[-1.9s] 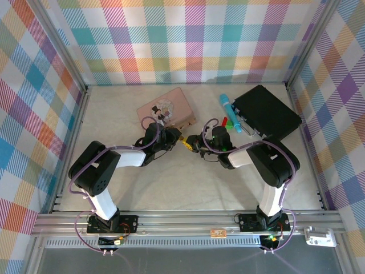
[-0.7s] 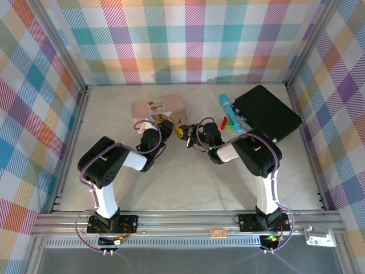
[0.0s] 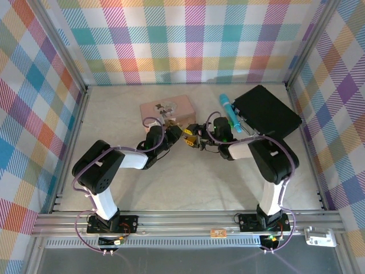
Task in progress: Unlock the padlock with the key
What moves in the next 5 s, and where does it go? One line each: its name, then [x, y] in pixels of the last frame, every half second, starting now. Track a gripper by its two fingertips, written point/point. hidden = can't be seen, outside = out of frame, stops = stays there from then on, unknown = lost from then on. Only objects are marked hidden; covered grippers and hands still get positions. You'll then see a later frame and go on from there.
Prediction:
brass padlock with key: [179, 131] [178, 140] [177, 148] hidden hidden hidden hidden [177, 143] hidden hidden [177, 146]
robot's left gripper: [180, 130]/[181, 129] [178, 144]/[179, 143] [167, 143]/[176, 137] [143, 141]/[150, 133] [140, 146]/[147, 137] [140, 144]/[146, 135] [145, 147]/[151, 139] [164, 145]/[169, 141] [171, 143]/[174, 140] [175, 139]/[175, 139] [175, 138]/[175, 138]
robot's right gripper: [185, 129]/[185, 136] [194, 134]/[201, 138] [189, 145]/[198, 145] [169, 154]/[178, 148] [177, 153]/[184, 148] [176, 152]/[180, 149] [179, 152]/[180, 150] [177, 152]/[179, 152] [177, 153]/[178, 152] [177, 152]/[178, 151] [178, 150]/[187, 146]

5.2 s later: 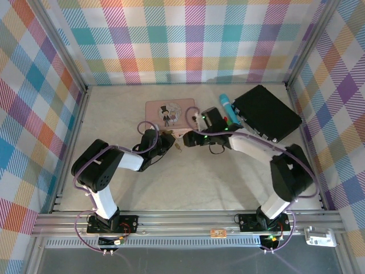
pink tin box: [171, 118] [170, 118] [167, 118] [164, 119] stops
brass padlock with key: [177, 146] [178, 144] [171, 143] [164, 141] [162, 143] [169, 150] [176, 156] [182, 161] [184, 163] stops
robot's left gripper: [174, 138]/[174, 138] [173, 138]/[173, 138] [166, 137]/[166, 137] [158, 136]/[158, 136] [153, 138]/[153, 138] [162, 141]/[162, 141] [179, 158]/[179, 158] [174, 158]/[187, 155] [135, 134]/[157, 130] [106, 142]/[126, 138] [112, 139]/[131, 136]
robot's right gripper: [185, 140]/[196, 138] [192, 119]/[204, 122] [188, 122]/[198, 127] [187, 122]/[196, 127] [187, 122]/[197, 127] [194, 124]/[210, 125] [212, 137]/[231, 138] [235, 134]/[254, 136] [243, 135]/[262, 137] [243, 131]/[261, 132] [242, 130]/[261, 131]

